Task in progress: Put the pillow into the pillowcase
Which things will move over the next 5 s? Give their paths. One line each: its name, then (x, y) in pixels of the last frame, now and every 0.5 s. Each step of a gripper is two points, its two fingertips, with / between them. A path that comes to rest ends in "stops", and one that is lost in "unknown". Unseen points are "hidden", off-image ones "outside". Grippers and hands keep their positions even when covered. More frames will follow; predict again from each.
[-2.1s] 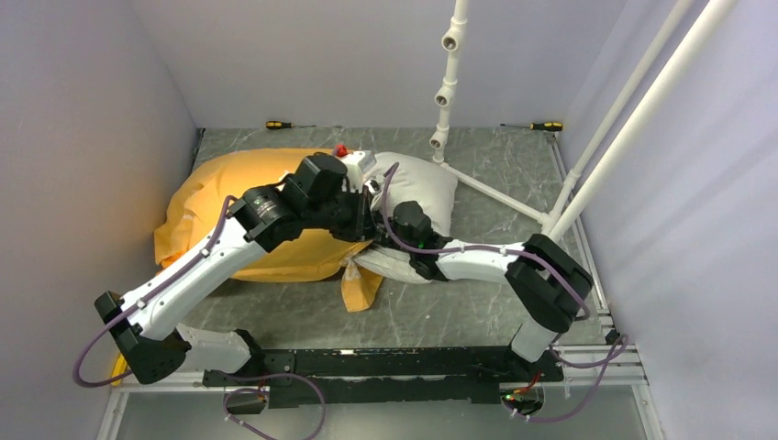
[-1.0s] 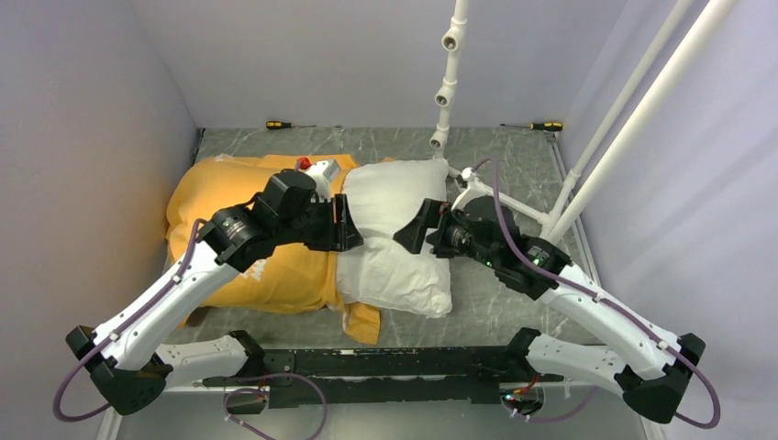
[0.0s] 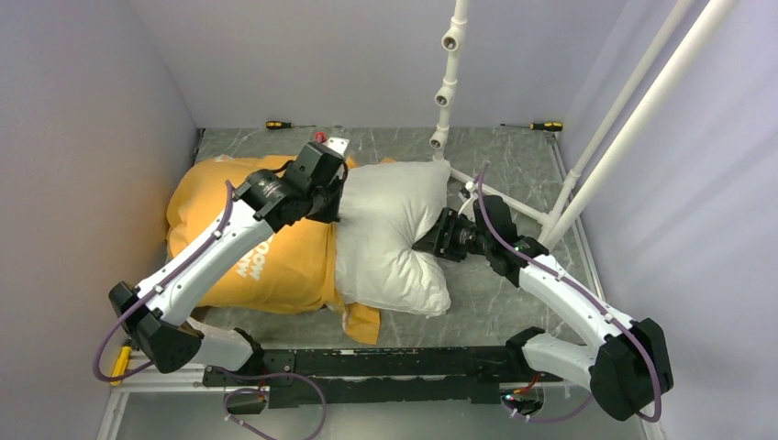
white pillow: (319, 236) (314, 236) (309, 237) (309, 237) (306, 238) (299, 247) (291, 255) (297, 254) (294, 254) (288, 256) (269, 261)
orange pillowcase: (258, 236) (250, 238) (243, 241) (248, 238) (243, 241) (236, 258) (228, 276) (228, 280) (230, 279) (231, 277) (216, 280)
robot's left gripper: (334, 212)/(334, 212) (368, 213)/(368, 213) (424, 200)/(435, 206) (275, 277)/(314, 277) (295, 296)/(321, 293) (316, 280)/(316, 280) (334, 295)/(334, 295) (327, 285)/(330, 286) (325, 282)/(331, 283) (340, 282)/(340, 282) (366, 304)/(366, 304)
robot's right gripper: (414, 246)/(426, 250) (404, 247)/(404, 248) (380, 237)/(380, 237) (384, 244)/(384, 244) (384, 245)/(384, 245) (381, 241)/(382, 242) (363, 241)/(364, 241) (403, 221)/(432, 227) (394, 255)/(407, 261) (376, 266)/(377, 267) (333, 278)/(334, 278)

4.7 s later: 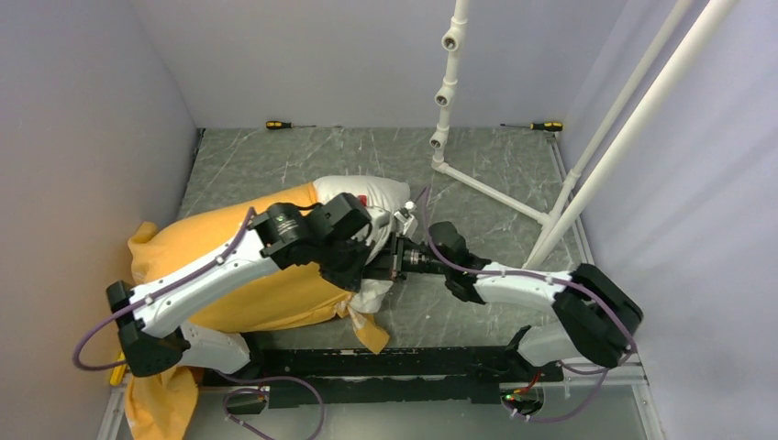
white pillow: (284, 255) (253, 267) (253, 269) (256, 267) (261, 263) (266, 259) (269, 260) (272, 263) (275, 266) (289, 265) (301, 264)
orange pillowcase: (233, 275) (200, 286) (198, 286) (202, 281) (210, 270) (219, 259) (219, 257) (217, 257) (214, 258) (232, 255) (243, 253)
robot's left gripper: (361, 290)/(361, 290) (422, 306)/(422, 306) (337, 235)/(373, 252) (256, 207)/(291, 206) (278, 217)/(278, 217) (323, 206)/(323, 206) (433, 214)/(433, 214) (311, 204)/(342, 210) (285, 226)/(285, 226) (318, 221)/(318, 221) (444, 216)/(444, 216)
robot's right gripper: (355, 274)/(355, 275) (319, 282)/(319, 282) (330, 300)/(334, 300) (357, 276)/(382, 274) (388, 240)/(414, 245) (355, 237)/(370, 247) (351, 238)/(351, 239) (359, 248)/(360, 248) (358, 250)/(359, 250) (357, 251)/(357, 251) (364, 242)/(364, 242)

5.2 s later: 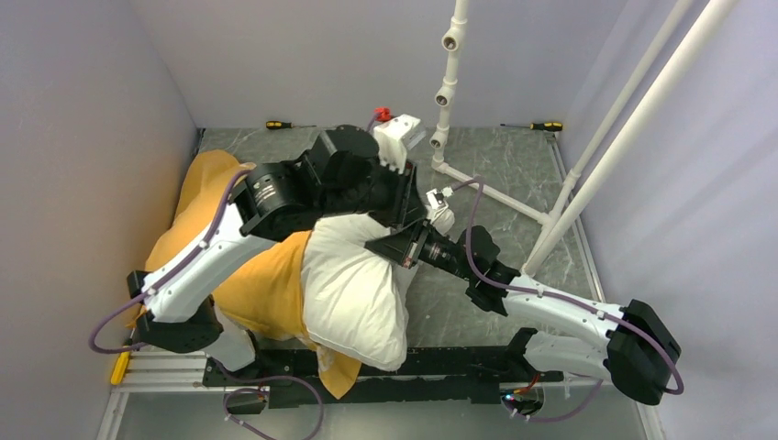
white pillow: (301, 264) (304, 264) (304, 264) (304, 263) (306, 262) (307, 259) (310, 255) (312, 250) (311, 245) (319, 233) (340, 223)
orange pillowcase: (241, 253) (241, 253) (240, 252) (241, 252) (247, 252) (251, 251) (252, 249) (252, 247) (257, 235) (290, 196) (338, 168)
robot's left gripper: (420, 207)/(428, 212) (282, 227)/(323, 241) (270, 220)/(299, 229) (289, 226)/(289, 226) (337, 220)/(337, 220) (406, 213)/(406, 213) (339, 220)/(372, 228) (268, 278)/(309, 273) (270, 273)/(302, 255) (298, 218)/(327, 212) (253, 184)/(291, 179)
robot's right gripper: (367, 242)/(368, 242) (368, 249)/(369, 249) (368, 250)/(368, 250) (368, 251)/(369, 251) (366, 248)/(366, 248) (362, 242)/(363, 242) (363, 240)/(364, 241) (381, 195)/(403, 201) (388, 238)/(398, 241) (366, 264)/(369, 265) (351, 265)/(379, 260)

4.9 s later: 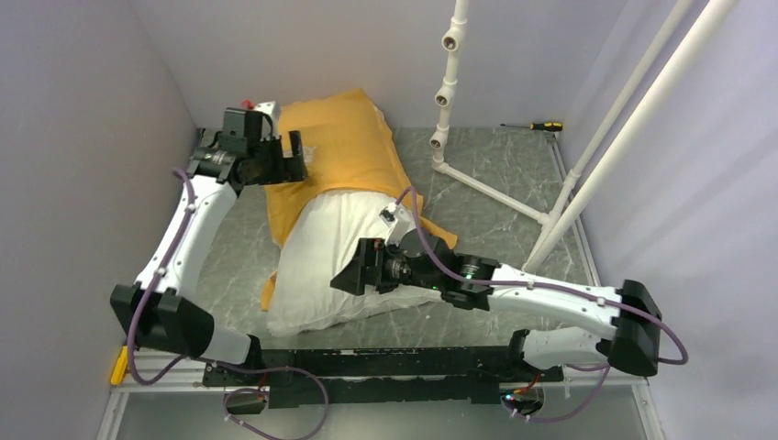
white pillow: (342, 222) (334, 226) (327, 230) (320, 233) (318, 230) (317, 227) (316, 227) (316, 227) (316, 226) (316, 216) (313, 204)
robot's left gripper: (270, 178)/(306, 174) (274, 200)/(306, 198) (301, 239)/(325, 236) (321, 267)/(346, 268) (330, 259)/(330, 259) (336, 211)/(336, 211) (301, 218)/(334, 220) (334, 264)/(358, 294) (352, 282)/(366, 319) (338, 245)/(338, 245) (343, 209)/(343, 209)
robot's right gripper: (333, 279)/(359, 276) (396, 244)/(423, 248) (346, 257)/(370, 254) (388, 275)/(414, 275) (395, 266)/(396, 266) (394, 274)/(395, 274) (385, 275)/(385, 275) (381, 276)/(382, 276) (389, 282)/(390, 282) (389, 281)/(389, 281) (370, 277)/(370, 277)

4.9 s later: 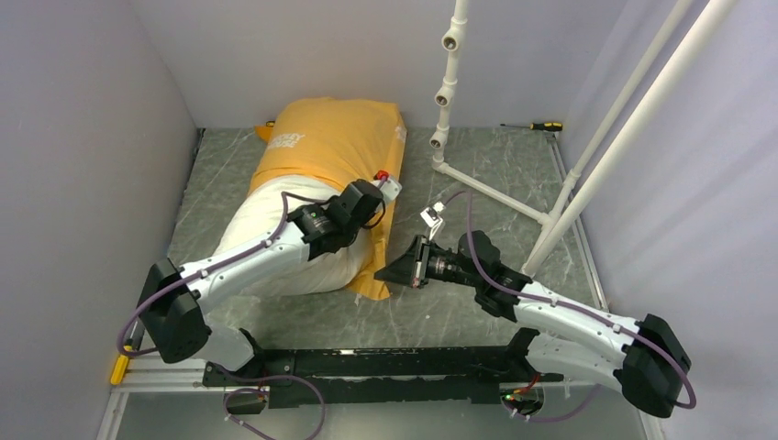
white pillow: (314, 204) (310, 207) (313, 214) (315, 217) (323, 198) (333, 183) (341, 182) (340, 188) (339, 194) stops
orange pillowcase: (333, 164) (329, 167) (329, 171) (329, 170) (341, 166) (354, 160) (362, 156) stops
robot's left gripper: (344, 208)/(344, 208) (326, 211)/(345, 222) (289, 257)/(328, 262) (277, 320)/(311, 301) (323, 257)/(324, 257) (340, 209)/(341, 209) (358, 207)/(358, 207) (341, 225)/(342, 225) (337, 243)/(337, 243) stops
robot's right gripper: (374, 276)/(375, 276) (366, 276)/(366, 276) (380, 277)/(380, 277) (380, 282)/(381, 282) (384, 284)/(385, 284) (374, 261)/(375, 262) (375, 265)/(375, 265) (401, 260)/(429, 255) (369, 192)/(382, 190) (343, 181)/(364, 174) (351, 167)/(365, 162)

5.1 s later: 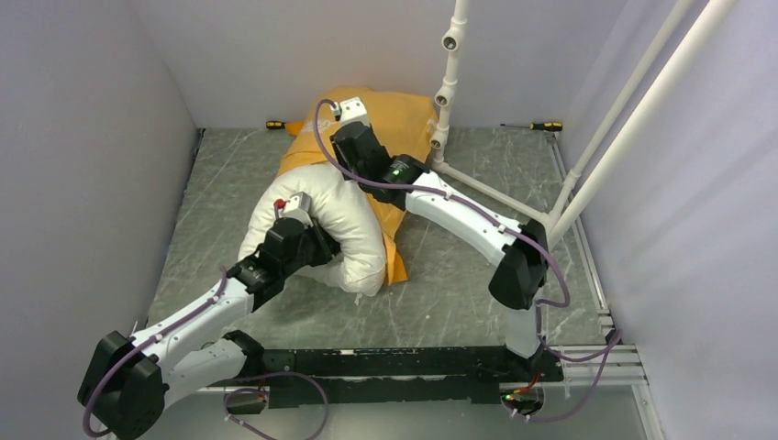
white pillow: (338, 198) (338, 199) (339, 201) (332, 201) (322, 198) (322, 176) (323, 163) (316, 172) (334, 211) (335, 225) (339, 229)
orange pillowcase: (360, 156) (360, 154) (363, 154) (360, 159) (353, 160) (352, 140) (355, 128) (352, 138) (362, 169) stops
robot's left gripper: (341, 243)/(341, 243) (339, 245)/(339, 245) (341, 245)/(341, 245) (337, 236)/(337, 236) (321, 230)/(321, 230) (320, 204)/(321, 204) (321, 175)/(321, 175) (304, 199)/(304, 199) (315, 261)/(331, 259) (273, 237)/(306, 233) (318, 253)/(319, 253)
robot's right gripper: (349, 159)/(365, 154) (341, 158)/(342, 158) (338, 171)/(338, 170) (327, 203)/(327, 203) (306, 206)/(307, 206) (304, 203)/(305, 203) (302, 187)/(303, 187) (293, 191)/(293, 191) (328, 209)/(329, 209) (331, 223)/(332, 223) (325, 216)/(326, 216)

